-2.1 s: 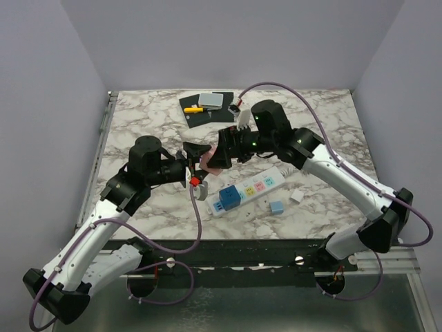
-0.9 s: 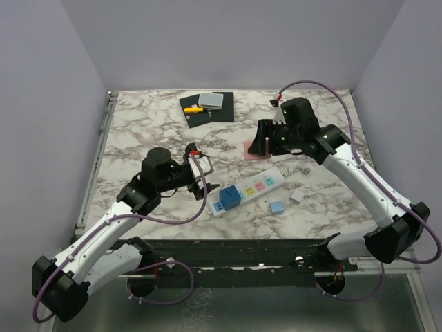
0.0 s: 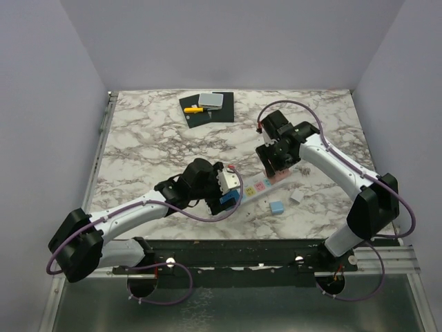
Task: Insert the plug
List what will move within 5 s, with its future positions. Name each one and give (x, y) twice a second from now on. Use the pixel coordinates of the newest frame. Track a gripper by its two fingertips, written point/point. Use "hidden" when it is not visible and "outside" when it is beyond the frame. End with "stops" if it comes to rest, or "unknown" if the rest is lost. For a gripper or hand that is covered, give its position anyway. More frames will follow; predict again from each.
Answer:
pink cube adapter: (278, 173) (275, 174) (274, 175) (275, 176) (275, 176) (274, 177) (273, 179) stops
robot's left gripper: (224, 181)/(231, 205) (223, 178)/(230, 203) (222, 178)/(228, 203) (221, 177)/(228, 203) (221, 178)/(227, 203) (221, 178)/(227, 203) (221, 178)/(227, 203) (221, 175)/(228, 200) (223, 173)/(231, 198) (229, 173)/(235, 198) (229, 174)/(233, 199)
robot's right gripper: (271, 175)/(285, 168) (265, 177)/(278, 169) (266, 179)/(279, 171) (268, 181)/(281, 173) (267, 179)/(280, 171) (267, 181)/(280, 173) (266, 183)/(279, 176) (264, 182)/(277, 176) (257, 174)/(279, 167) (271, 195)/(289, 195) (266, 206)/(283, 209)

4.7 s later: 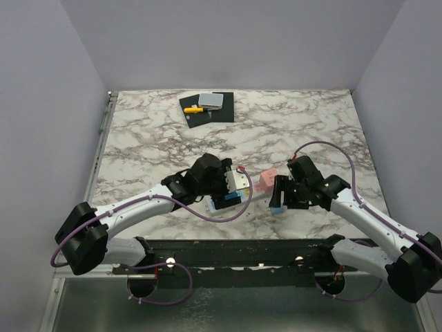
small white plug: hidden hidden hidden hidden hidden hidden hidden (286, 175) (268, 150) (253, 142) (244, 144)
robot's left gripper: (229, 174)/(235, 199) (229, 174)/(231, 199) (215, 174)/(216, 198) (219, 164)/(224, 190) (220, 164)/(224, 190) (219, 163)/(225, 189) (222, 159)/(228, 186) (237, 156)/(243, 184) (249, 149)/(264, 171) (250, 137)/(266, 158) (244, 138)/(253, 151)
robot's right gripper: (270, 204)/(288, 206) (266, 205)/(282, 207) (264, 212)/(279, 212) (269, 197)/(289, 201) (287, 192)/(306, 203) (293, 191)/(310, 202) (293, 195)/(302, 200) (282, 173)/(291, 177) (264, 142)/(269, 146) (245, 141)/(249, 145) (240, 143)/(243, 147)

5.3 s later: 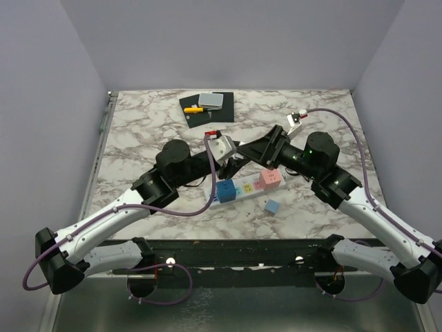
small white plug: (240, 149) (244, 173) (245, 182) (244, 181) (245, 168) (243, 153) hidden hidden hidden (236, 140) (236, 140)
robot's left gripper: (244, 145)/(251, 159) (249, 172)/(251, 188) (254, 179)/(253, 196) (251, 172)/(251, 188) (247, 167)/(247, 182) (238, 175)/(238, 175) (229, 141)/(231, 150) (235, 133)/(247, 148) (227, 132)/(242, 143) (228, 113)/(242, 123) (229, 124)/(225, 144)
robot's right gripper: (238, 147)/(246, 153) (248, 167)/(255, 154) (251, 184)/(251, 168) (246, 174)/(247, 171) (244, 168)/(246, 166) (255, 163)/(257, 163) (264, 160)/(275, 160) (265, 157)/(282, 159) stops

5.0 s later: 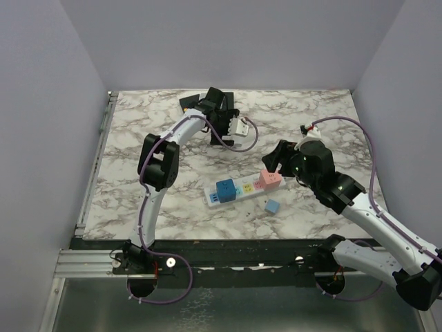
robot's left gripper: (229, 124)/(225, 144) (240, 124)/(231, 141) (247, 131)/(236, 147) (247, 138)/(234, 152) (242, 137)/(229, 149) (235, 142)/(227, 148) (234, 148)/(222, 164) (234, 149)/(230, 161) (234, 151)/(232, 158) (231, 127)/(231, 138) (241, 143)/(240, 155)
robot's right gripper: (264, 157)/(280, 159) (264, 157)/(280, 159) (265, 156)/(281, 158) (267, 157)/(284, 159) (267, 158)/(283, 160) (268, 158)/(283, 160) (267, 159)/(282, 161) (266, 159)/(282, 161) (266, 156)/(281, 159) (256, 146)/(268, 147) (240, 146)/(250, 145)

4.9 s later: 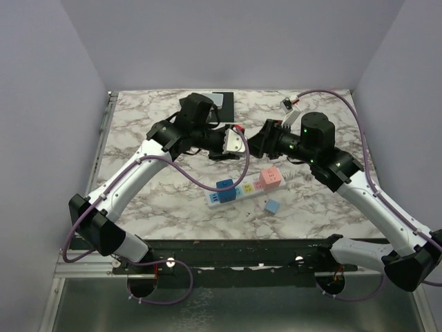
robot's left gripper: (241, 145)/(240, 157) (244, 141)/(243, 153) (245, 134)/(244, 163) (208, 138)/(219, 161) (202, 156)/(213, 176) (187, 159)/(203, 169) (175, 156)/(194, 165) (174, 158)/(193, 166) (169, 160)/(188, 166) (166, 158)/(186, 164) (163, 156)/(183, 162)
robot's right gripper: (240, 145)/(250, 144) (237, 147)/(247, 147) (239, 147)/(243, 147) (251, 156)/(254, 150) (250, 170)/(250, 164) (247, 182)/(245, 176) (250, 185)/(248, 179) (249, 185)/(247, 179) (247, 187)/(244, 181) stops

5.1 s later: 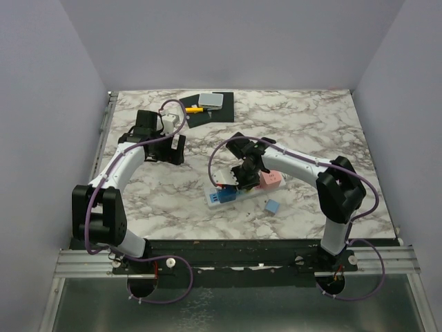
small light blue plug: (272, 206) (272, 206) (272, 206) (272, 206) (272, 206) hidden hidden hidden (229, 144) (214, 125) (204, 123)
robot's left gripper: (163, 155)/(183, 160) (162, 151)/(183, 157) (160, 141)/(181, 148) (158, 130)/(180, 140) (159, 129)/(180, 139) (159, 131)/(180, 141) (162, 132)/(182, 142) (167, 130)/(186, 144) (182, 132)/(199, 146) (198, 129)/(214, 144) (199, 124)/(211, 133)
robot's right gripper: (247, 189)/(244, 183) (248, 195)/(240, 175) (237, 176)/(236, 150) (253, 180)/(276, 170) (266, 198)/(285, 201) (266, 205)/(282, 210) (266, 205)/(274, 208) (252, 192)/(261, 195) (225, 143)/(233, 148) (211, 125)/(216, 131) (202, 122)/(206, 129)

